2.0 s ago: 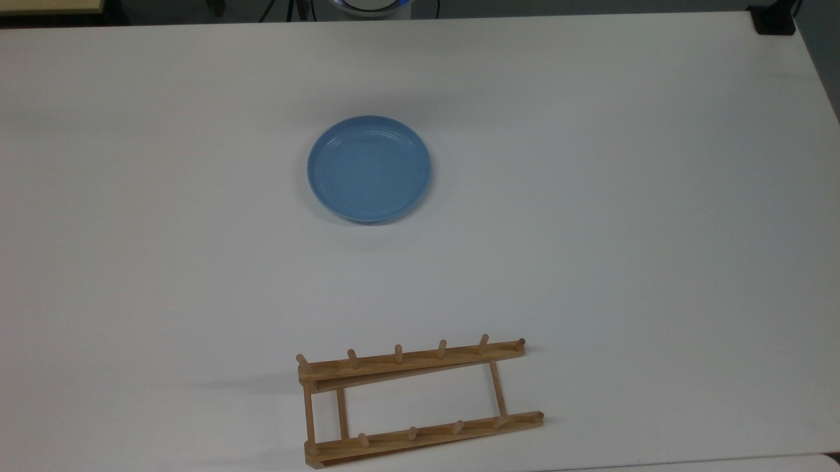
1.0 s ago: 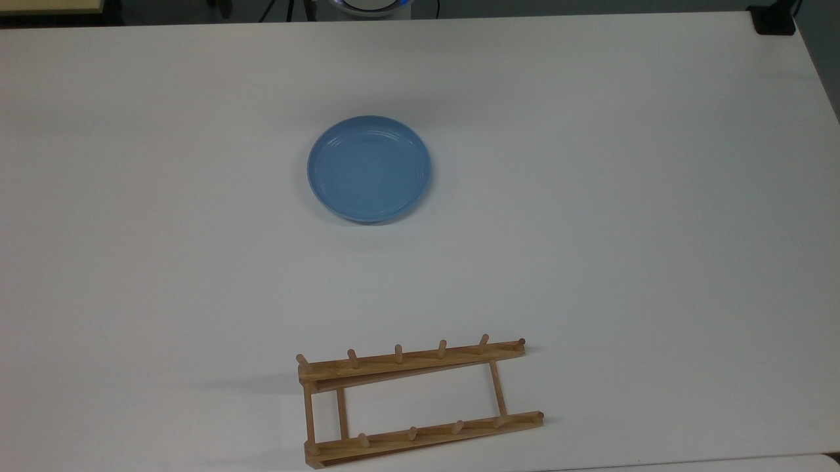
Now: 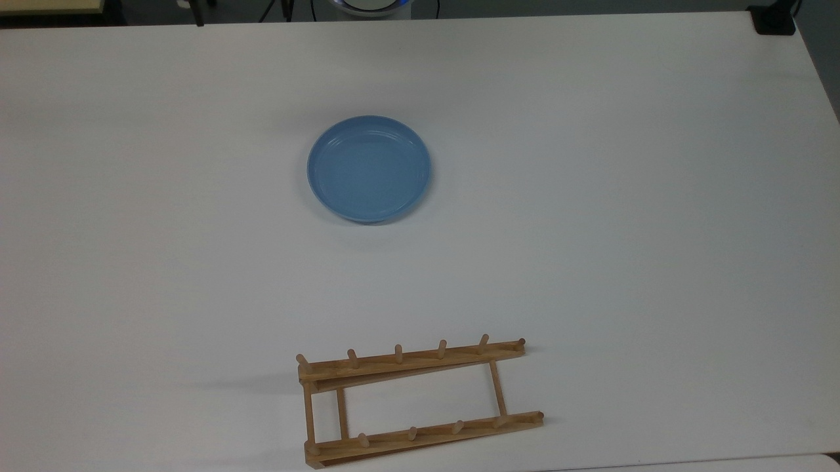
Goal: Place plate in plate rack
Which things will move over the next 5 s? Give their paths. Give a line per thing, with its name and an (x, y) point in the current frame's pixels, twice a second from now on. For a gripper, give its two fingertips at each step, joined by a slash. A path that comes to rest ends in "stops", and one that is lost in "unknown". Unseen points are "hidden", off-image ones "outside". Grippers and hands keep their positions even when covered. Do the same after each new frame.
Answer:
blue plate: (369, 169) (369, 169) (369, 169) (369, 169) (370, 172) (371, 189) (358, 193) (338, 194) (320, 212) (317, 272) (343, 344)
gripper: (204, 23)/(282, 17) (217, 64)/(285, 55) (264, 147)/(324, 143) (287, 182)/(341, 180) (302, 194)/(329, 194) (309, 196)/(320, 196) (293, 183)/(296, 184) (266, 163)/(270, 163) (236, 136)/(240, 138) (269, 190)/(272, 194) (297, 253)/(300, 256)

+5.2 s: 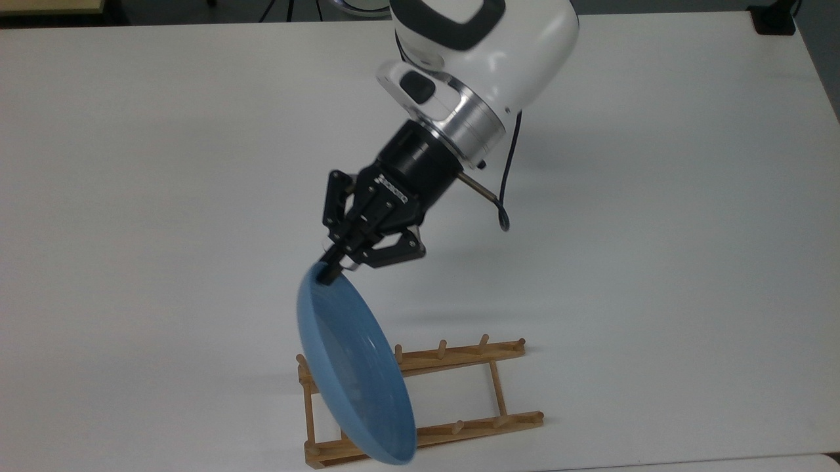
blue plate: (357, 363) (385, 383) (388, 387) (364, 379) (363, 377) (373, 382) (376, 389) (369, 388) stops
gripper: (311, 270)/(314, 273) (341, 299)/(344, 302) (347, 303)/(350, 307) (329, 293)/(332, 297) (333, 293)/(335, 296) (338, 299)/(342, 304) (328, 288)/(353, 318) (315, 234)/(355, 290) (336, 167)/(384, 219) (309, 51)/(369, 91) (284, 19)/(355, 40)

